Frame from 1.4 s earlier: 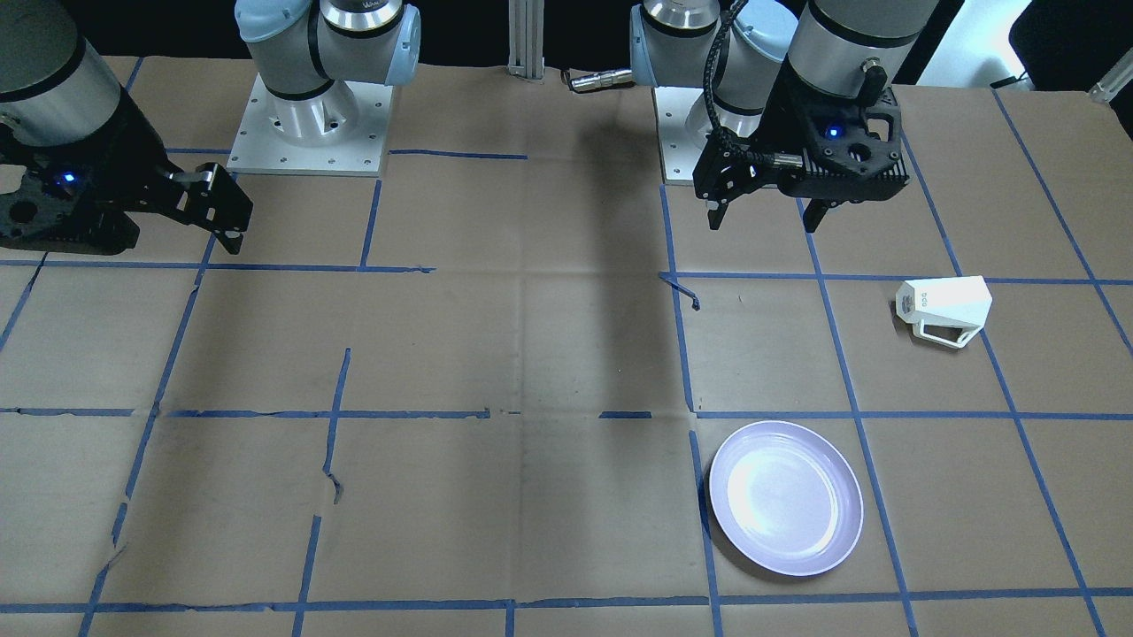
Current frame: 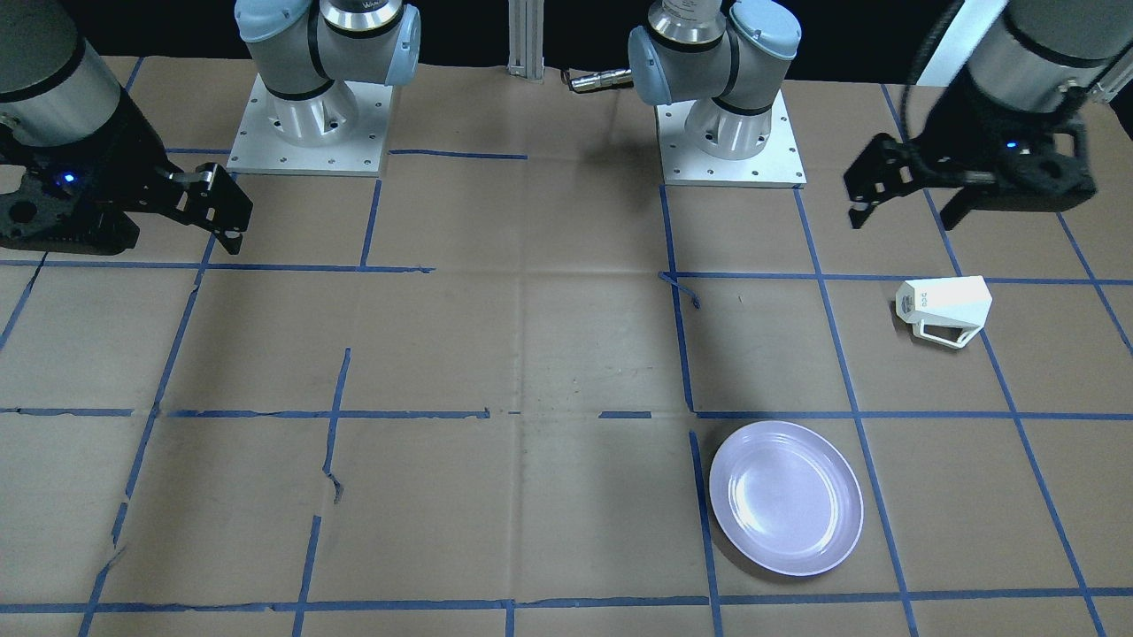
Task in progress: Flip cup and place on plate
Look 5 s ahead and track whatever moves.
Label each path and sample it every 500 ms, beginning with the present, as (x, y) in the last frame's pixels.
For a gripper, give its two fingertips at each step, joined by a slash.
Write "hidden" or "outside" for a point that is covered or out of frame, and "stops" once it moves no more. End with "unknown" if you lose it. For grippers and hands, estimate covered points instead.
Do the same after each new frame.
white faceted cup with handle: (944, 308) (944, 308) (944, 308) (944, 308) (944, 308) (944, 308) (944, 308) (944, 308) (970, 286) (1003, 258) (1037, 231)
robot's left gripper: (985, 221)/(904, 219) outside/(1069, 180) outside/(1109, 161) (1118, 230)/(1075, 207) (1039, 276)/(1025, 247) (982, 301)/(985, 268) (962, 300)/(974, 266) (955, 298)/(968, 270) (955, 290)/(958, 282) (989, 266)/(990, 265) (1052, 210)/(1053, 208)

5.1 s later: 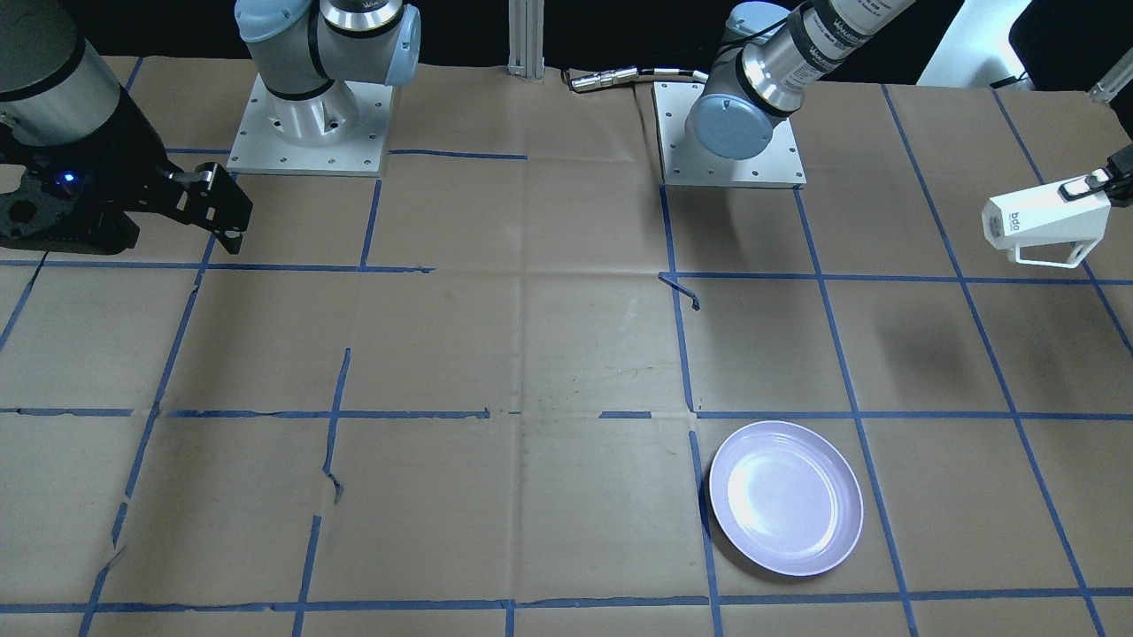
white faceted cup with handle: (1046, 223) (1029, 284) (990, 348) (899, 421) (846, 471) (824, 496) (810, 487) (798, 480) stops
robot's left gripper: (1060, 198)/(1061, 197) (1051, 235)/(1051, 234) (972, 328)/(969, 327) (843, 393)/(839, 393) (800, 442)/(796, 442) (784, 472)/(781, 472) (770, 473)/(765, 472) (803, 471)/(758, 464) (867, 403)/(786, 395) (866, 313)/(779, 312) (792, 283)/(703, 283)

